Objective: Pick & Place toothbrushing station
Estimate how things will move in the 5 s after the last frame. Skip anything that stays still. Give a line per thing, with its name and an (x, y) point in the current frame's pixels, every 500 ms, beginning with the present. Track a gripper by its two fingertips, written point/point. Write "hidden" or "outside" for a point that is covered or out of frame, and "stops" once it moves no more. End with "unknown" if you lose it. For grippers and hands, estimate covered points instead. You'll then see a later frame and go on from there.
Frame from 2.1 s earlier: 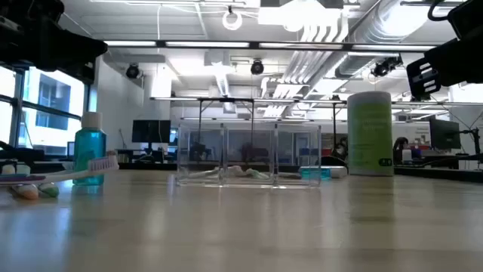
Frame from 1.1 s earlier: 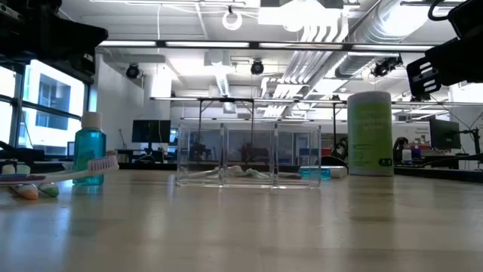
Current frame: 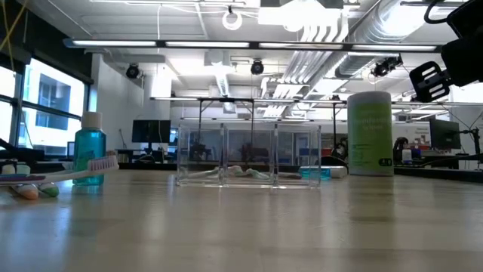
robot's left gripper: outside (114, 38)/(106, 25) (117, 76)/(103, 76) (106, 96)/(91, 97) (103, 103)/(91, 102) (103, 107)/(92, 104) (106, 106)/(96, 104) (109, 109)/(99, 106) (102, 128)/(90, 129) (99, 150)/(88, 154) (96, 143)/(90, 145)
robot's right gripper: (446, 52)/(445, 52) (444, 52)/(444, 53) (444, 52)/(444, 52) (415, 64)/(415, 65) stops

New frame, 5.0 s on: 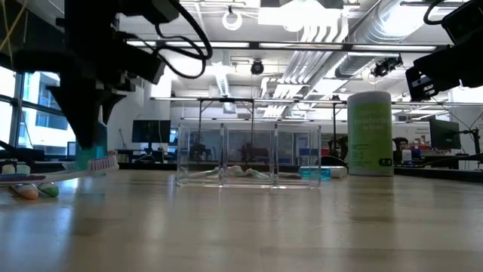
blue mouthwash bottle with white cap: (91, 141) (160, 64) (229, 45) (240, 83) (230, 105) (224, 121) (225, 128) (222, 143) (220, 147) stops
clear three-compartment organizer: (248, 155) (248, 155) (248, 155) (246, 155) (239, 155) (232, 155) (225, 155) stops
robot's left gripper: (96, 143)/(90, 145) (164, 62)/(165, 57) (236, 52)/(238, 45) (252, 87)/(255, 83) (240, 115)/(243, 112) (220, 134)/(223, 132) (222, 137)/(225, 135) (219, 154)/(221, 153) (219, 154)/(221, 154) (218, 153)/(220, 152) (217, 147)/(219, 147)
robot's right gripper: (416, 67)/(416, 67) (416, 67)/(416, 67) (416, 68)/(416, 68) (410, 74)/(410, 74) (409, 79)/(409, 80) (409, 83)/(409, 83) stops

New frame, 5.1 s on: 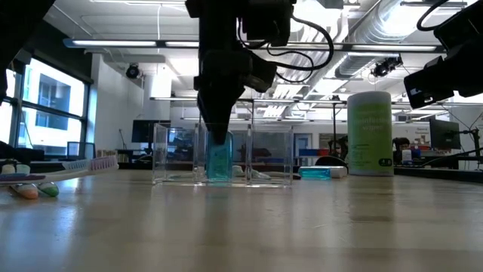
robot's left gripper: (217, 146)/(219, 145) (214, 127)/(217, 124) (210, 97)/(212, 91) (148, 39)/(148, 26) (93, 23)/(85, 13) (85, 75)/(78, 77) (75, 125)/(67, 128) (62, 157)/(59, 161) (72, 160)/(74, 164) stops

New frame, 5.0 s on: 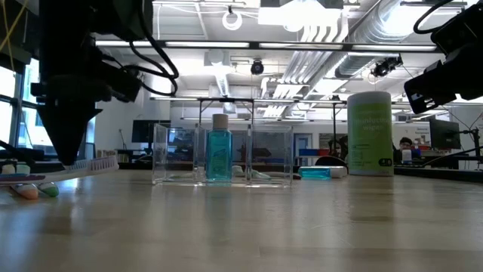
blue and white toothbrush: (36, 175) (36, 175) (36, 175) (37, 172) (52, 128) (113, 44) (197, 42) (209, 50) (203, 64) (195, 85) (186, 109)
robot's left gripper: (69, 161)/(72, 164) (62, 160)/(67, 164) (52, 179)/(54, 185) (54, 188)/(54, 188) (73, 144)/(73, 144) (176, 35)/(177, 35) (232, 0)/(232, 0) (228, 40)/(228, 40) (223, 44)/(223, 44) (213, 57)/(213, 57) (204, 75)/(205, 74)
robot's right gripper: (407, 90)/(407, 90) (407, 90)/(407, 90) (407, 90)/(407, 90) (407, 90)/(407, 90) (407, 90)/(407, 90) (406, 89)/(406, 89) (397, 84)/(397, 84) (393, 84)/(393, 84) stops

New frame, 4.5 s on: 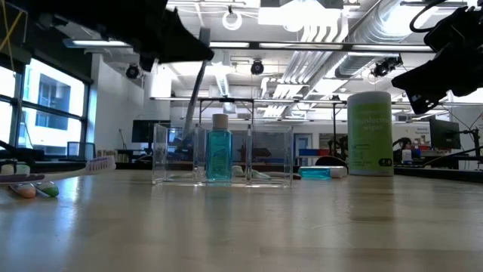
blue and white toothbrush: (195, 85) (186, 109) (184, 120) (190, 134) stops
robot's left gripper: (213, 57)/(213, 57) (204, 75)/(205, 74) (206, 91)/(206, 91) (205, 78)/(211, 74) (183, 26)/(184, 16) (161, 18)/(155, 4) (168, 25)/(164, 13) (176, 55)/(175, 51) (180, 60)/(181, 57) stops
robot's right gripper: (393, 84)/(393, 85) (390, 86)/(390, 86) (390, 87)/(390, 87) (385, 91)/(385, 91) (387, 45)/(387, 45) (384, 24)/(371, 36) (333, 81)/(337, 83) (325, 144)/(334, 145) (321, 159)/(330, 157) (326, 163)/(335, 162) (330, 166)/(339, 164)

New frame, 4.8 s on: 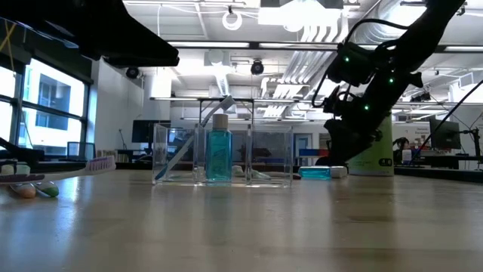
blue mouthwash bottle with white cap: (321, 173) (320, 173) (319, 173) (319, 173) (319, 173) (318, 173) (316, 162) (313, 108) (310, 54) hidden hidden
blue mouthwash bottle with white cap: (319, 173) (319, 173) (319, 173) (319, 173) (319, 173) (311, 173) (305, 173) stops
robot's left gripper: (179, 61)/(178, 55) (179, 62)/(178, 57) (179, 62)/(178, 57) (178, 65)/(176, 61) (178, 66)/(176, 61) (177, 67)/(175, 64) (177, 69)/(175, 65) (177, 67)/(173, 63) (188, 28)/(188, 6) outside outside
robot's right gripper: (328, 165)/(337, 163) (330, 167)/(339, 166) (330, 167)/(340, 167) (331, 166)/(342, 165) (329, 163)/(340, 162) (324, 181)/(336, 178) (329, 180)/(334, 179) (334, 148)/(338, 146) (324, 64)/(324, 61) (300, 10)/(300, 5) (273, 9)/(273, 2)

